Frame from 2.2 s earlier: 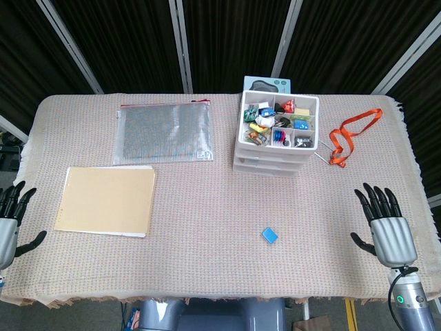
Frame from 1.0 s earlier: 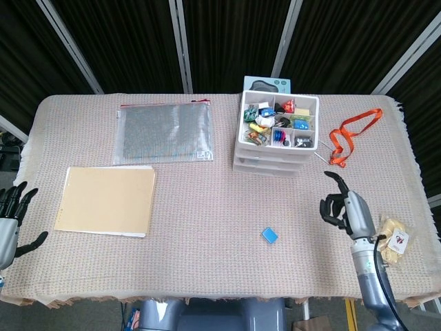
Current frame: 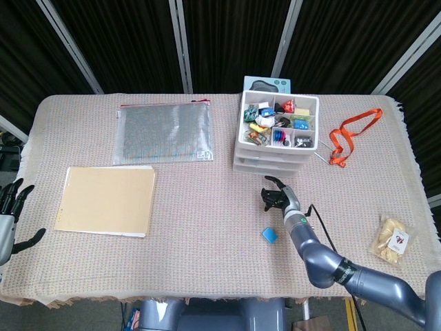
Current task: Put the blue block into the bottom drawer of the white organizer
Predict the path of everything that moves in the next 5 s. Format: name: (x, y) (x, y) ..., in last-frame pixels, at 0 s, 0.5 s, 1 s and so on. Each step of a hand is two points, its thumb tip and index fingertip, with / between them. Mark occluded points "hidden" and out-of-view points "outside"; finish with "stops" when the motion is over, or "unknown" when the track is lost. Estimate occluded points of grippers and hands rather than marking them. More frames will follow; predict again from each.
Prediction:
blue block: (270, 235) (270, 235) (270, 235) (270, 235) (270, 235) (270, 235) (270, 235) (271, 240) (271, 244) stops
clear plastic drawer: (266, 158) (266, 158) (266, 158) (266, 158) (265, 157) (264, 164) (263, 175) (260, 184) stops
right robot hand: (265, 210)/(265, 177) (260, 208)/(263, 178) (253, 201)/(255, 173) (254, 198)/(258, 172) (250, 195)/(254, 170) (252, 202)/(254, 177) (252, 214)/(252, 189) (250, 226)/(248, 199) (251, 235)/(248, 205) (264, 239)/(258, 204) (278, 245)/(275, 208)

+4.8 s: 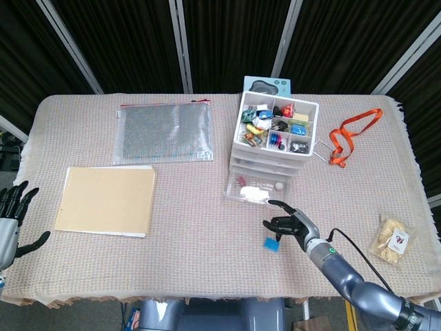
blue block: (271, 244) (271, 244) (271, 244) (271, 244) (270, 241) (268, 239) (265, 237) (273, 212) (274, 192) (263, 193) (259, 194)
right robot hand: (278, 241)/(269, 201) (279, 252)/(281, 217) (280, 259)/(279, 230) (275, 257)/(276, 231) (274, 250)/(276, 229) (271, 246)/(272, 230) (269, 244)/(269, 230) (276, 219)/(277, 205) (277, 198)/(279, 185) (276, 201)/(279, 181) (277, 214)/(270, 189)

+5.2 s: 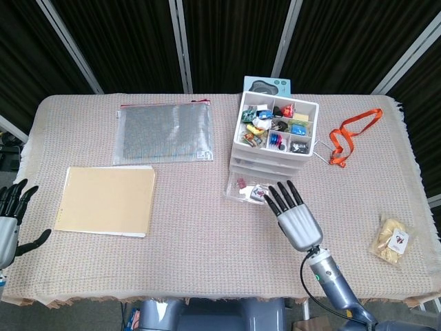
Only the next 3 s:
clear plastic drawer: (258, 187) (258, 187) (258, 187) (260, 180) (263, 166) (264, 161) (264, 160)
right robot hand: (279, 221)/(265, 196) (272, 238)/(258, 222) (270, 230)/(253, 218) (281, 215)/(256, 201) (290, 202)/(266, 186) (293, 198)/(270, 181) (287, 208)/(273, 188)

